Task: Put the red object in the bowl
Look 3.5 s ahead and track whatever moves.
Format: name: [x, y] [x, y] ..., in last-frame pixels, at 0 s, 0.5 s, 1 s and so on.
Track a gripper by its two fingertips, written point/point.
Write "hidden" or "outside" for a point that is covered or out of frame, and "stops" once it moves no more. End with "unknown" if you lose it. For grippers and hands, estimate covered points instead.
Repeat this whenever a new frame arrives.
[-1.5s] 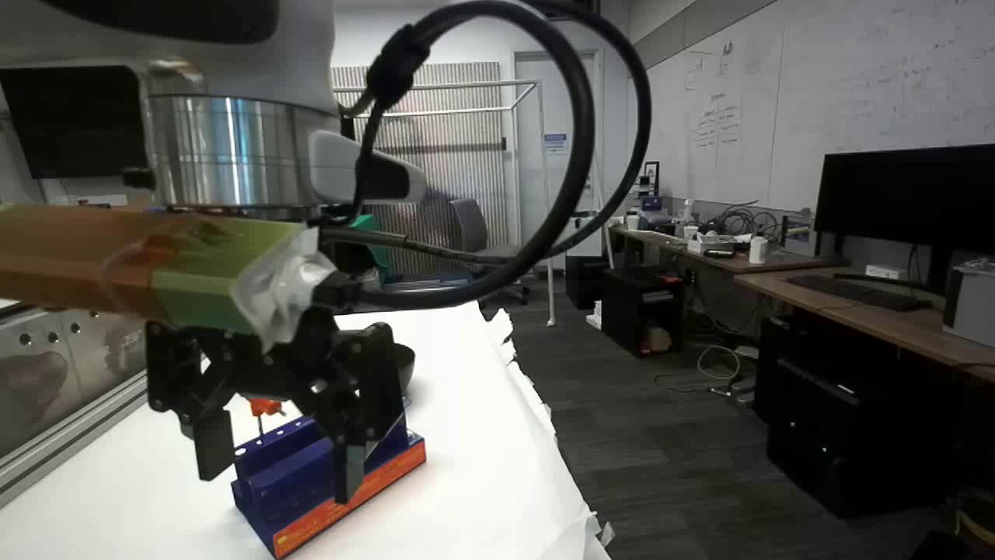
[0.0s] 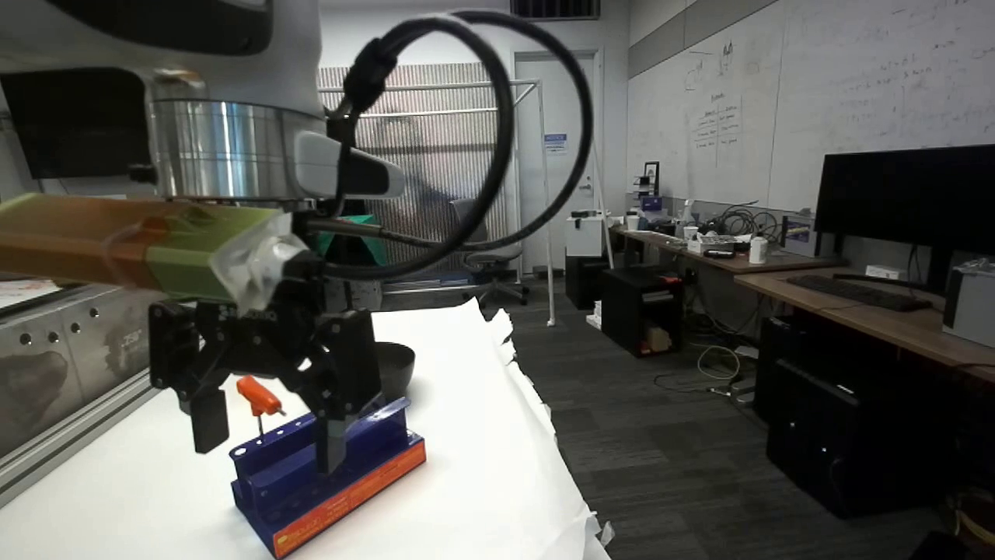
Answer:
red T-handle hex key: [261, 415] [261, 415] [261, 416] [270, 414] [268, 377] [274, 328] [318, 331] [347, 352]
gripper: [327, 467]/[217, 450] [307, 394]/[220, 394] [323, 399]/[246, 408] [294, 407]/[264, 412] [282, 378]/[265, 381] [283, 311]/[267, 311] [331, 325]/[320, 323] [369, 337]/[360, 332]

